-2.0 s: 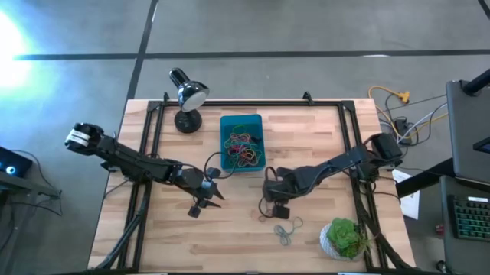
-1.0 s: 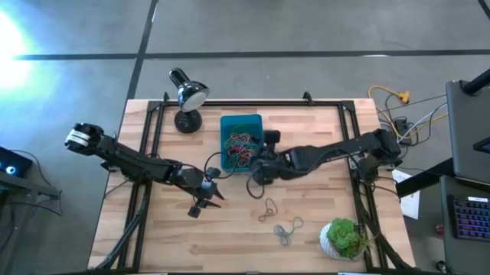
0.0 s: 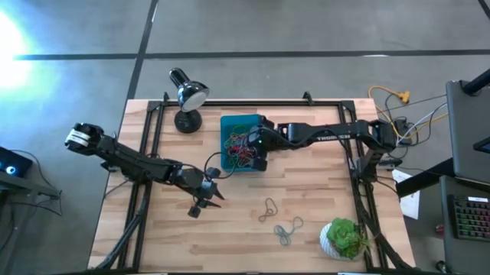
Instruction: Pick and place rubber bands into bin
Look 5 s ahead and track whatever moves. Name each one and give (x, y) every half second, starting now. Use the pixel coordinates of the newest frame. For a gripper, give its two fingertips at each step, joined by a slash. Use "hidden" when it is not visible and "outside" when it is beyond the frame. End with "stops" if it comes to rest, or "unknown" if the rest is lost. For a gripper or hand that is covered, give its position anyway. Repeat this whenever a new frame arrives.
brown rubber band: (269, 210) (269, 210) (269, 210) (269, 210) (269, 210) (269, 210) (268, 210) (267, 209) (264, 207) (257, 198) (249, 168)
robot's left gripper: (224, 200)/(221, 206) (224, 200)/(221, 206) (237, 207)/(234, 213) (255, 218)/(251, 223) (264, 218)/(260, 222) (265, 219)/(261, 224) (264, 215)/(262, 220) (259, 216)/(259, 217) (255, 213)/(255, 213) (255, 193)/(255, 193) (252, 153)/(252, 153)
robot's right gripper: (250, 148)/(251, 144) (259, 193)/(259, 185) (276, 205)/(278, 198) (297, 201)/(299, 196) (302, 205)/(304, 201) (302, 204)/(304, 201) (301, 205)/(303, 202) stops

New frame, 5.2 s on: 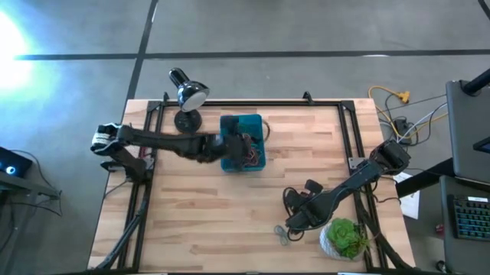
light blue rubber band: (292, 227) hidden hidden hidden hidden hidden hidden hidden hidden (253, 210) (253, 209)
robot's left gripper: (247, 137)/(247, 137) (238, 134)/(238, 135) (230, 154)/(229, 162) (220, 172)/(218, 180) (219, 179)/(216, 188) (208, 180)/(206, 189) (191, 169)/(189, 179) (189, 164)/(188, 173) stops
robot's right gripper: (297, 203)/(298, 201) (295, 202)/(296, 200) (283, 224)/(284, 220) (284, 234)/(285, 229) (282, 236)/(284, 229) (282, 232)/(284, 225) (282, 232)/(283, 226) (280, 232)/(281, 226) (281, 226)/(281, 226) (265, 210)/(265, 210) (254, 202)/(254, 202)

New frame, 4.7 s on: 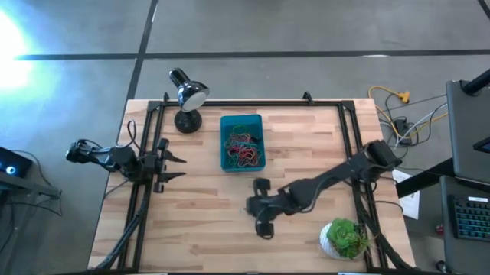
light blue rubber band: (253, 210) (253, 209) (253, 208) (253, 208) (253, 208) hidden hidden (242, 144) stops
robot's right gripper: (250, 209)/(250, 209) (258, 203)/(258, 202) (263, 204)/(263, 201) (263, 202)/(263, 201) (263, 201)/(263, 200) (255, 188)/(255, 188) (245, 148)/(245, 148) (243, 127)/(243, 127) (245, 136)/(247, 130) (241, 154)/(243, 145) (247, 188)/(247, 179)

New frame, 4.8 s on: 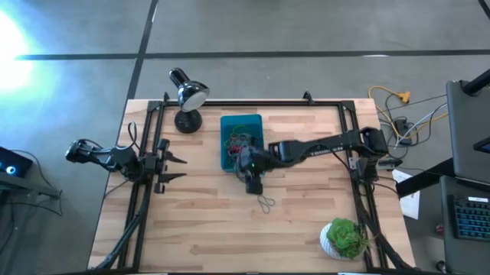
light blue rubber band: (266, 203) hidden hidden hidden hidden hidden (245, 205) hidden hidden hidden (240, 142)
robot's right gripper: (242, 175)/(242, 166) (256, 197)/(257, 188) (261, 200)/(263, 191) (264, 199)/(265, 193) (262, 199)/(263, 194) (263, 197)/(263, 197) (253, 202)/(253, 202) (237, 181)/(237, 181) (239, 146)/(239, 146) (238, 140)/(239, 138) (234, 140)/(236, 134)

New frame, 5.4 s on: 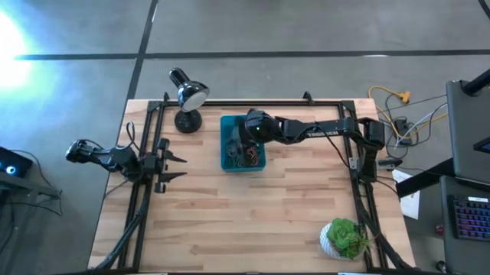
robot's right gripper: (224, 147)/(225, 141) (235, 157)/(233, 151) (251, 156)/(249, 151) (276, 159)/(275, 153) (295, 163)/(295, 157) (301, 162)/(300, 156) (304, 163)/(304, 158) (309, 162)/(309, 158) stops

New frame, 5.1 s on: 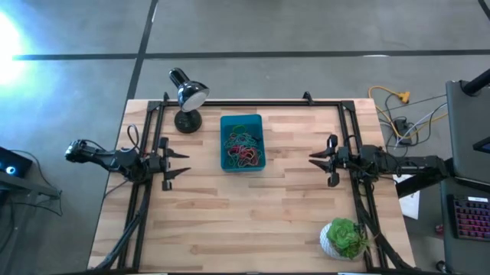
robot's left gripper: (191, 159)/(192, 168) (191, 157)/(192, 166) (190, 158)/(191, 167) (190, 177)/(187, 186) (193, 170)/(191, 179) (197, 167)/(195, 175) (194, 160)/(194, 169) (195, 160)/(195, 168) (194, 153)/(195, 162) stops

